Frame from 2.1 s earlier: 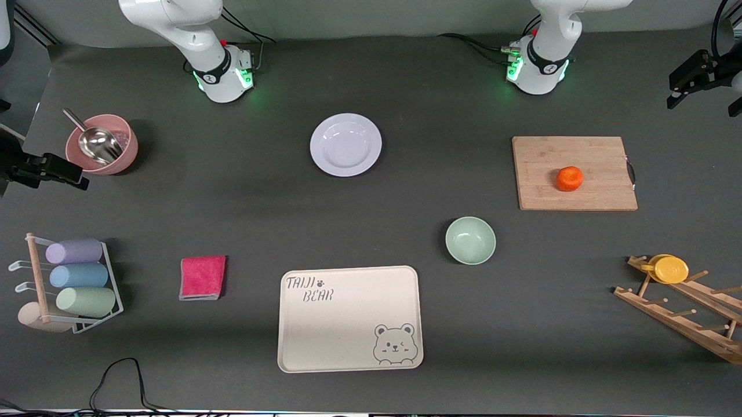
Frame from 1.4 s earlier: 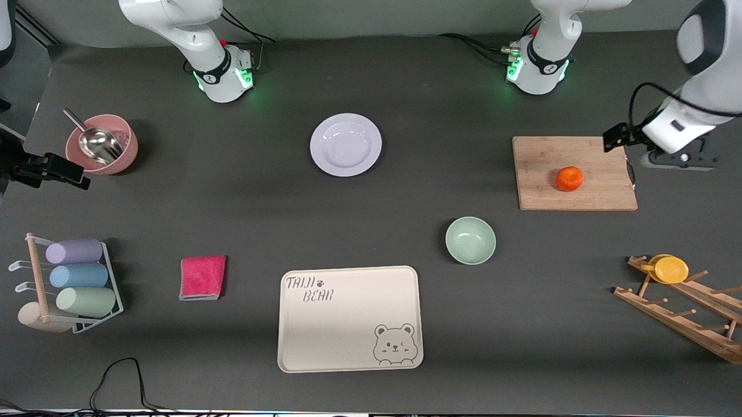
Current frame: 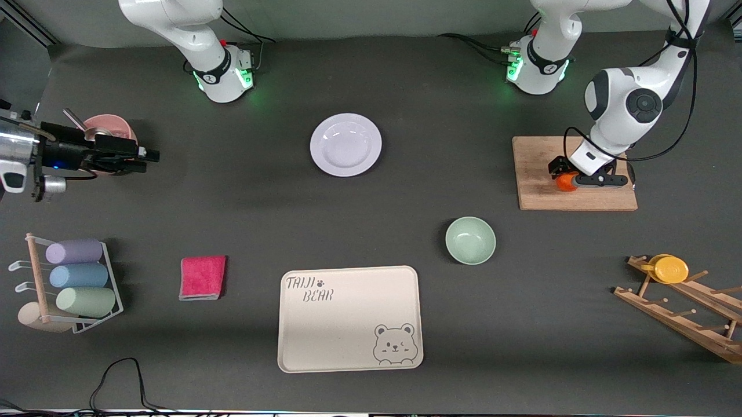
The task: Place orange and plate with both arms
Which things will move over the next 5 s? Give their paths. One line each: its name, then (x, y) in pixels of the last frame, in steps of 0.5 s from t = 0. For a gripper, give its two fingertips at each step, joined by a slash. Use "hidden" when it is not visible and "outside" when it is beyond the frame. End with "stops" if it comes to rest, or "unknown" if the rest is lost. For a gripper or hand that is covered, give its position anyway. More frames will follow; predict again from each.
orange: (567, 181) (567, 180) (560, 175) (523, 157) (452, 134) (399, 123) (370, 130) (354, 139) (350, 142) stops
robot's left gripper: (555, 176)/(586, 177) (557, 177)/(580, 177) (558, 172)/(582, 173) (512, 150)/(537, 150) (437, 130)/(462, 126) (382, 118)/(405, 112) (357, 131)/(378, 123) (341, 140)/(360, 130) (338, 143)/(357, 132) (330, 149)/(355, 136) (345, 156)/(375, 146)
robot's right gripper: (149, 167)/(161, 157) (200, 164)/(200, 145) (230, 168)/(226, 149) (245, 167)/(240, 150) (261, 160)/(256, 145) (265, 157)/(261, 143) (269, 152)/(266, 140) (270, 150)/(269, 146) stops

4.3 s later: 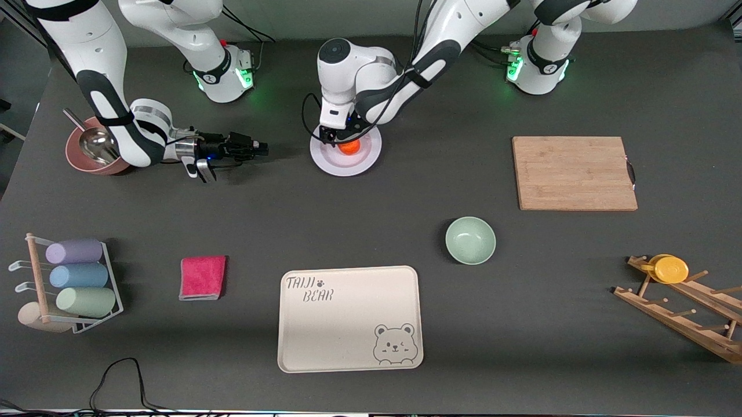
robot's left gripper: (333, 145)/(357, 131) (331, 153)/(358, 140) (379, 158)/(413, 150) (484, 148)/(527, 147) (606, 140)/(656, 143) (651, 131)/(702, 136) (647, 126)/(697, 130) (649, 124)/(699, 127) (648, 120)/(697, 122) stops
robot's right gripper: (269, 151)/(269, 146) (269, 153)/(268, 148) (275, 156)/(275, 151) (283, 159)/(284, 154) (296, 158)/(297, 154) (312, 155)/(313, 150) (313, 154)/(314, 149) (313, 153)/(315, 148) (317, 149)/(317, 148) stops

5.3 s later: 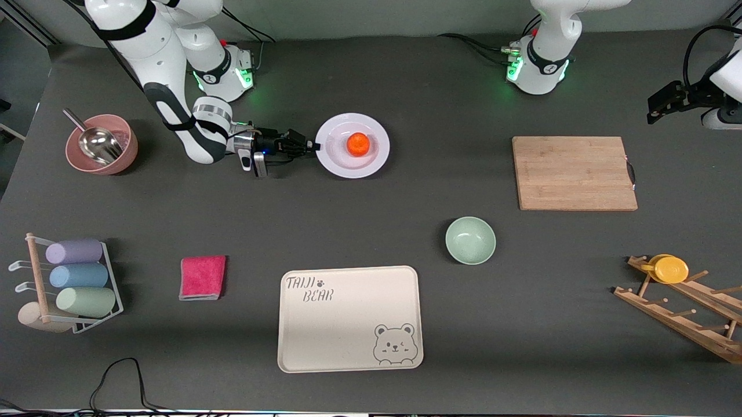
orange: (358, 144) (360, 140) (356, 147) (347, 183) (342, 232) (336, 282) (336, 309) (339, 313) (341, 316) stops
lavender plate: (352, 145) (354, 143) (352, 149) (342, 185) (337, 233) (332, 281) (331, 307) (334, 312) (335, 314) stops
robot's right gripper: (321, 148)/(321, 147) (321, 146)/(321, 145) (319, 148)/(318, 147) (297, 194)/(297, 194) (286, 261)/(285, 261) (284, 299)/(284, 298) (295, 308)/(295, 308) (298, 312)/(298, 312) (299, 316)/(299, 316) stops

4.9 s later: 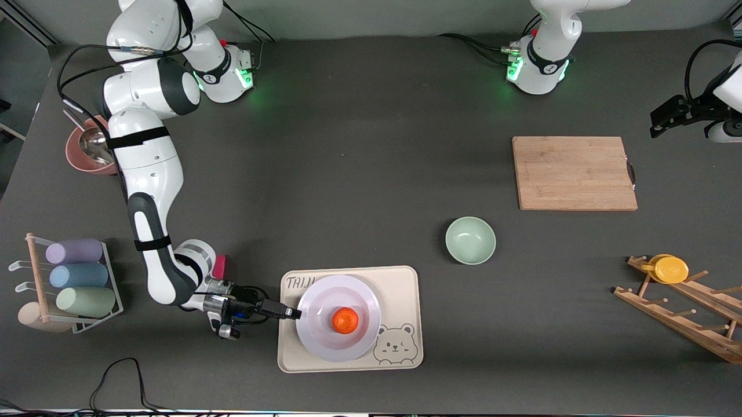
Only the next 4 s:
robot's left gripper: (655, 133)/(705, 133) (656, 133)/(707, 133) (656, 134)/(707, 133) (661, 135)/(714, 134) (661, 135)/(714, 134) (664, 130)/(716, 129) (666, 127)/(718, 126) (667, 126)/(719, 125) (668, 117)/(721, 117)
robot's right gripper: (303, 318)/(302, 316) (291, 321)/(290, 316) (286, 323)/(285, 318) (275, 321)/(273, 321) (210, 286)/(221, 286) (134, 247)/(164, 239) (54, 212)/(98, 206) (31, 205)/(76, 200) (38, 206)/(83, 200)

